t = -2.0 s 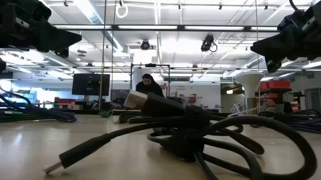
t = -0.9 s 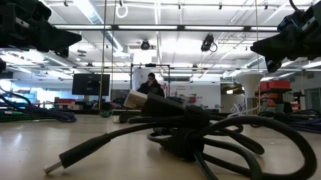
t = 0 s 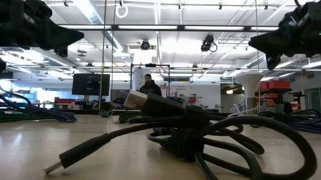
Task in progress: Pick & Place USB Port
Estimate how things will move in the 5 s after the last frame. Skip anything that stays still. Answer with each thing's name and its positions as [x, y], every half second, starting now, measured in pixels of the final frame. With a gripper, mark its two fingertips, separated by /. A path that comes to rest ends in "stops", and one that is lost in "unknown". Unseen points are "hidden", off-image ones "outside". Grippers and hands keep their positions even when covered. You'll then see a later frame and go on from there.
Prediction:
green braided USB cable: [105, 114] [105, 114] [105, 114] [105, 114] [105, 114] [120, 92] [138, 64] [152, 33] [154, 30] [155, 28] [183, 23]
robot's left gripper: [83, 35]/[83, 35] [87, 52]/[87, 52] [91, 72]/[95, 71] [100, 98]/[111, 95] [97, 112]/[109, 110] [101, 117]/[105, 116] [134, 86]/[135, 85] [155, 34]/[155, 33] [157, 30]/[157, 29] [157, 28]/[157, 27] [149, 23]/[149, 20]
robot's right gripper: [250, 40]/[248, 43] [247, 33]/[246, 36] [239, 45]/[239, 48] [237, 44]/[236, 47] [237, 43]/[237, 46] [238, 43]/[237, 45] [237, 32]/[236, 35] [192, 11]/[192, 18] [158, 13]/[161, 22] [157, 21]/[157, 22] [175, 22]/[175, 22]

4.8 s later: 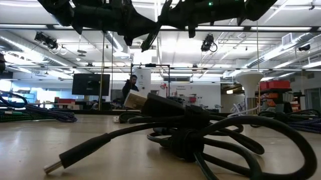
green braided USB cable: [156, 25] [223, 20] hidden hidden hidden hidden hidden hidden hidden hidden hidden
robot's left gripper: [157, 27]/[156, 23] [133, 31]/[133, 29] [129, 35]/[129, 32] [126, 39]/[126, 37] [125, 41]/[125, 39] stops
robot's right gripper: [160, 20]/[160, 20] [220, 14]/[220, 15] outside outside outside outside outside outside outside [276, 47]/[281, 52] [198, 50]/[202, 52]

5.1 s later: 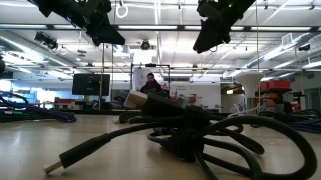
robot's left gripper: [124, 43]/[125, 42] [124, 45]/[125, 43] [125, 51]/[126, 50] [146, 77]/[148, 77] [156, 95]/[157, 96] [162, 101]/[162, 104] [166, 103]/[165, 108] [170, 107]/[169, 111] [169, 108]/[168, 111] [170, 107]/[172, 109] [174, 106]/[173, 109]
robot's right gripper: [193, 50]/[197, 53] [177, 75]/[181, 77] [175, 81]/[179, 83] [171, 75]/[175, 78] [173, 77]/[177, 80] [172, 77]/[175, 79] [166, 70]/[169, 74] [162, 65]/[165, 69] stops

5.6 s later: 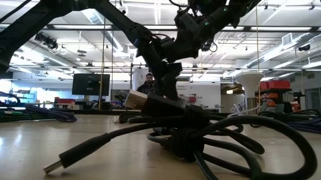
robot's left gripper: [176, 100]/[180, 99] [174, 105]/[181, 105] [171, 116]/[178, 116] [173, 114]/[178, 115] [145, 101]/[147, 104] [125, 92]/[127, 93] [114, 74]/[111, 70] [114, 71]/[110, 67] [115, 70]/[111, 67] [117, 69]/[115, 64] [129, 51]/[128, 44]
robot's right gripper: [165, 56]/[168, 60] [172, 52]/[173, 57] [172, 49]/[173, 54] [171, 46]/[172, 51] [179, 37]/[180, 43] [183, 60]/[187, 62] [179, 93]/[184, 94] [181, 109]/[187, 109] [176, 114]/[180, 114] [176, 108]/[176, 108] [181, 46]/[181, 46]

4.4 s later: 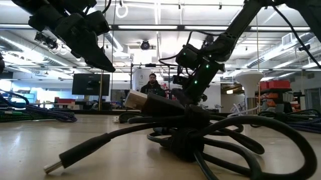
red USB cable: hidden [177, 70] [227, 36] [275, 31] [308, 64] [317, 79] hidden hidden hidden hidden hidden
robot's left gripper: [115, 71]/[112, 66] [129, 52]/[128, 45] [129, 51]/[129, 44] stops
robot's right gripper: [177, 114]/[178, 114] [177, 59]/[177, 59] [226, 9]/[226, 10] outside outside outside outside outside outside outside outside

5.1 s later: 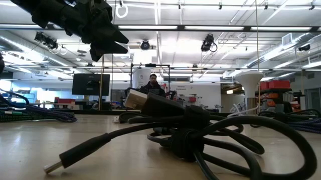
black bundled USB cable: [286, 118] [286, 118] [286, 118] [286, 118] [286, 118] [286, 118] [286, 118] [286, 118] [286, 118] [284, 110] [292, 79]
robot's right gripper: outside outside outside outside outside [298, 40]/[294, 44] [289, 100]/[286, 98] [283, 116]/[279, 113] [279, 116]/[276, 115] [273, 111]/[273, 111] [280, 74]/[280, 74]

